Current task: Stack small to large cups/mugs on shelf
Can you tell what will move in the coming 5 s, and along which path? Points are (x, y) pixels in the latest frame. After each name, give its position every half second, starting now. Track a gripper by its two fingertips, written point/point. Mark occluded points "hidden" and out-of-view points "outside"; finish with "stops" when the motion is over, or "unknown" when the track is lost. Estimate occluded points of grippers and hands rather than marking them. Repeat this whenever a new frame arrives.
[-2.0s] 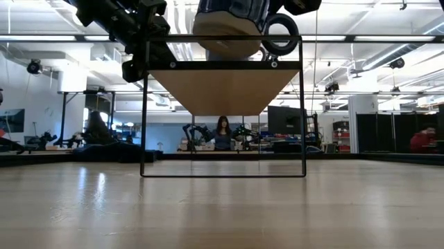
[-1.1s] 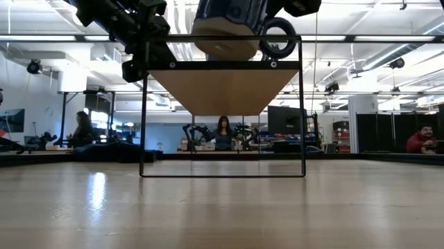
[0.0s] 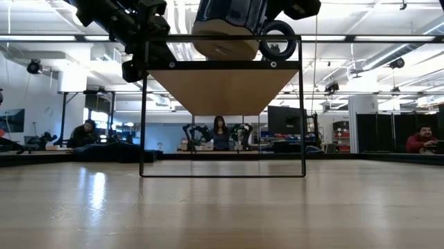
dark blue mug with ring handle: (236, 22) (235, 23) (236, 24) (237, 25) (237, 26) (238, 30) (239, 35) (235, 34) stops
robot's right gripper: (256, 35)/(258, 36) (256, 36)/(257, 37) (255, 35)/(259, 37) (256, 36)/(258, 37) (256, 38)/(257, 39) (254, 37)/(257, 39) (253, 39)/(257, 41) (250, 42)/(255, 44) (247, 38)/(251, 41) (245, 35)/(256, 41) (265, 22)/(276, 28)

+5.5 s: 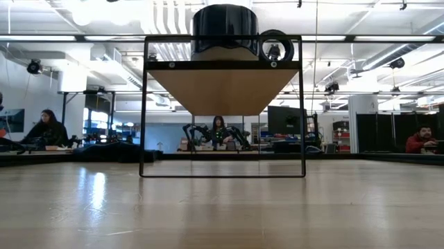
robot's left gripper: outside outside outside (115, 39)/(113, 33) (116, 64)/(114, 57) (113, 73)/(111, 67) (114, 85)/(112, 78) stops
robot's right gripper: outside outside outside outside/(315, 1) (329, 14)/(328, 23) (337, 39)/(335, 46) (335, 67)/(336, 72) stops

